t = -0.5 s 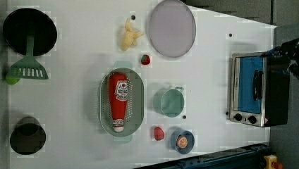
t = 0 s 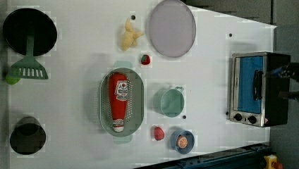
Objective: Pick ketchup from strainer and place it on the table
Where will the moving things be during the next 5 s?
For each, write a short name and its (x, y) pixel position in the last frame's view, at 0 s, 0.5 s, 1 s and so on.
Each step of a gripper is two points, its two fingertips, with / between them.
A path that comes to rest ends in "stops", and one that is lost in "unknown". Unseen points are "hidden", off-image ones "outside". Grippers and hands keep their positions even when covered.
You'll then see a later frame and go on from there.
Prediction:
red plush ketchup bottle: (119, 100) (119, 100) (119, 100) (119, 100) (119, 100) (119, 100) (119, 99) (131, 97) (150, 85) (193, 51) (237, 47)
black robot gripper: (263, 76)/(278, 95) (206, 92)/(223, 105) (148, 109)/(167, 114) (113, 117)/(133, 118) (109, 113)/(128, 114) (107, 108)/(125, 108) (108, 103)/(123, 104) (117, 101)/(132, 102) (134, 88)/(150, 90) (178, 55)/(191, 56) (224, 49)/(235, 49)

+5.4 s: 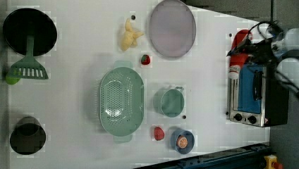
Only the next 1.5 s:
red plush ketchup bottle: (239, 53) (224, 65) (209, 78) (194, 90)
black robot gripper: (228, 55)/(239, 55) (217, 61)/(229, 64) (206, 67)/(219, 73) (195, 73)/(209, 82)

